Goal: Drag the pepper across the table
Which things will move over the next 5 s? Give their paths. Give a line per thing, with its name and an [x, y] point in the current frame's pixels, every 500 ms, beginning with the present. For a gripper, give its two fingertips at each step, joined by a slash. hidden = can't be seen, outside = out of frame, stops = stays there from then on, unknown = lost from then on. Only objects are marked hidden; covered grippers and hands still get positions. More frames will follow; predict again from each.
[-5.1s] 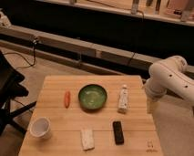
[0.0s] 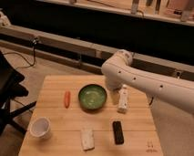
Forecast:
robot's right gripper: [114, 103]/[107, 84] [109, 102]/[101, 83] [104, 101]/[95, 82] [101, 100]/[91, 81] [97, 98]/[87, 80] [93, 98]/[83, 80] [89, 98]/[79, 81] [85, 98]/[75, 81] [80, 98]/[70, 81] [78, 97]/[69, 81] [77, 98]/[68, 81]

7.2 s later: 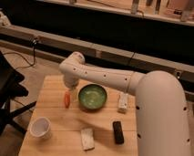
robot's right gripper: [74, 99]/[66, 83] [74, 100]/[66, 83] [74, 100]/[66, 84] [74, 100]/[66, 84] [74, 100]/[65, 84] [73, 101]/[63, 87] [73, 103]/[62, 89] [73, 105]/[61, 92] [73, 106]/[62, 95] [69, 104]/[65, 99] [68, 101]/[67, 101]

